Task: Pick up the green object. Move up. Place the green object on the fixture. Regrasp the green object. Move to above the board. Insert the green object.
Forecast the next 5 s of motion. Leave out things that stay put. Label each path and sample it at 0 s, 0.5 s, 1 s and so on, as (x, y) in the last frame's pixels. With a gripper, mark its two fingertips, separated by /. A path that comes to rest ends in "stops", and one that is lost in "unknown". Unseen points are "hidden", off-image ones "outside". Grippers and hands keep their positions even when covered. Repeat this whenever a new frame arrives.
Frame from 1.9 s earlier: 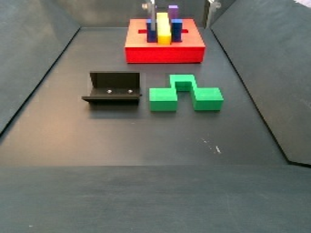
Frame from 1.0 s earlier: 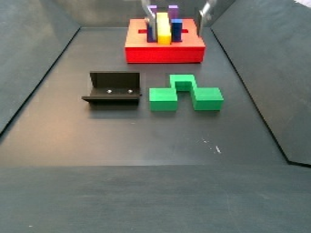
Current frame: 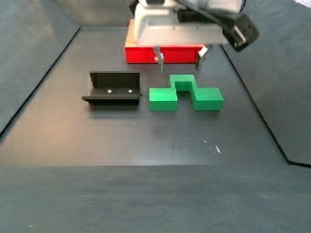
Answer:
green arch-shaped block: (186, 94) (186, 94) (186, 94) (186, 94) (187, 94) (186, 93) (185, 92) (184, 86) (186, 79) (164, 70) (137, 62)
gripper: (161, 70)/(195, 69) (163, 75)/(195, 75) (165, 80)/(196, 79) (165, 81)/(197, 80) (174, 81)/(189, 80) (175, 81)/(189, 81) (173, 79)/(187, 79) (171, 77)/(185, 76) (173, 64)/(188, 64) (154, 53)/(171, 55) (130, 43)/(148, 46)

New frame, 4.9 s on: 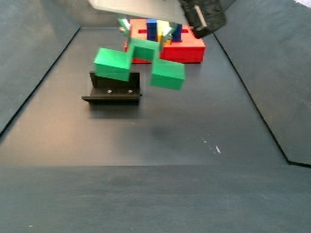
green arch-shaped block: (140, 65) (122, 52) (121, 60) (118, 68) (110, 74) (120, 78) stops
gripper: (135, 45)/(152, 48) (117, 30)/(135, 33) (112, 28)/(130, 30) (112, 48)/(128, 49) (104, 52)/(120, 54) (98, 52)/(133, 54) (100, 50)/(136, 48) (95, 49)/(130, 45) (81, 43)/(117, 48) (82, 35)/(119, 37) (78, 33)/(116, 33)

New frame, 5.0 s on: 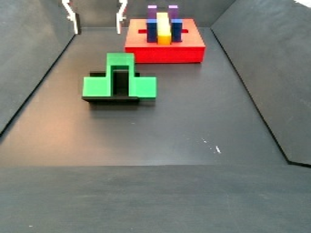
gripper: (78, 33)/(116, 33) (84, 29)/(123, 27) (87, 39)/(125, 40) (99, 43)/(136, 46) (97, 43)/(135, 46) (99, 46)/(136, 49) (104, 53)/(138, 55) (105, 61)/(140, 62) (103, 65)/(138, 67) (105, 68)/(139, 69) (115, 68)/(130, 69)

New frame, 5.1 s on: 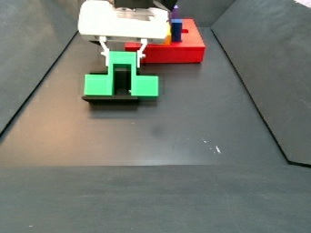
green arch-shaped block: (122, 77) (119, 76) (118, 76) hidden hidden hidden hidden hidden hidden (161, 0) (165, 1)
gripper: (114, 67)/(130, 67) (112, 67)/(128, 68) (109, 67)/(125, 68) (103, 32)/(121, 33) outside outside outside outside outside outside outside

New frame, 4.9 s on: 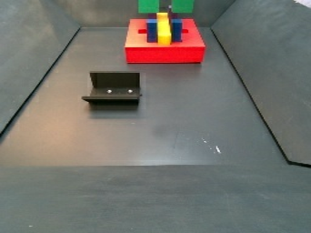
green arch-shaped block: (166, 0) (164, 3) (164, 7) (164, 10) (165, 13) (165, 15) (164, 17) stops
gripper: outside outside outside outside outside/(170, 1) (158, 2)/(170, 3) (157, 5)/(169, 6) stops

